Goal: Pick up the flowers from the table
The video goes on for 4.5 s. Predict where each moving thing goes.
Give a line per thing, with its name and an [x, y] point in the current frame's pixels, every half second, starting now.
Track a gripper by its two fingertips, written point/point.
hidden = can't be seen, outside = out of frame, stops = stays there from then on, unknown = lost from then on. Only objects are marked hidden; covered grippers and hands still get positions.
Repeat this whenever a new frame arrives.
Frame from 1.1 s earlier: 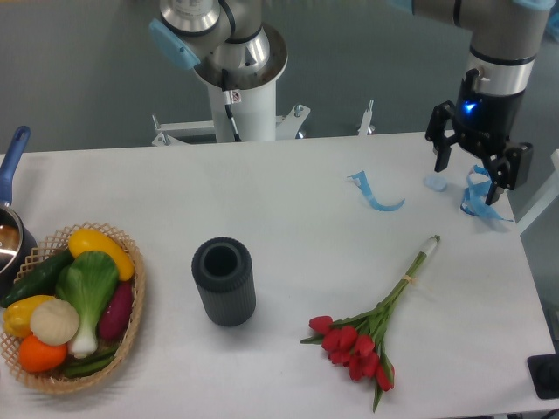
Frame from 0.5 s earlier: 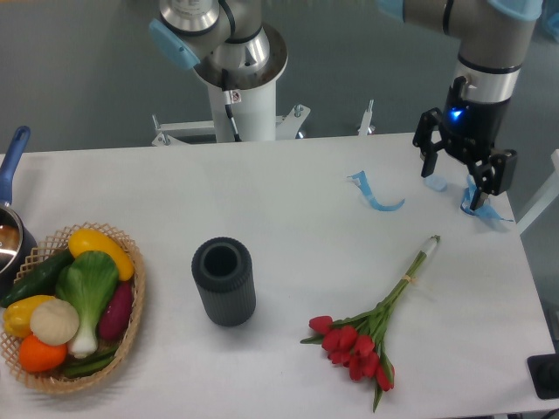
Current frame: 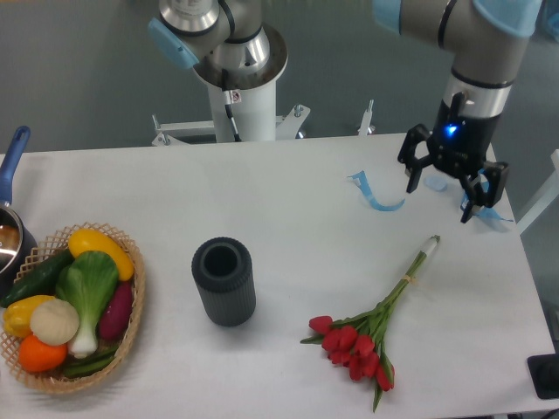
bouquet of red tulips: [370, 326] [370, 326] [370, 326] [370, 326] [370, 326] [370, 326] [371, 326] [373, 326] [356, 314] [330, 284]
gripper: [465, 216]/[413, 190] [433, 256]/[388, 225] [423, 280]/[379, 252] [423, 298]/[381, 269] [410, 313]/[370, 285] [402, 317]/[375, 298] [395, 313]/[380, 303] [396, 310]/[387, 304] [386, 299]/[373, 294] [340, 270]/[325, 263]

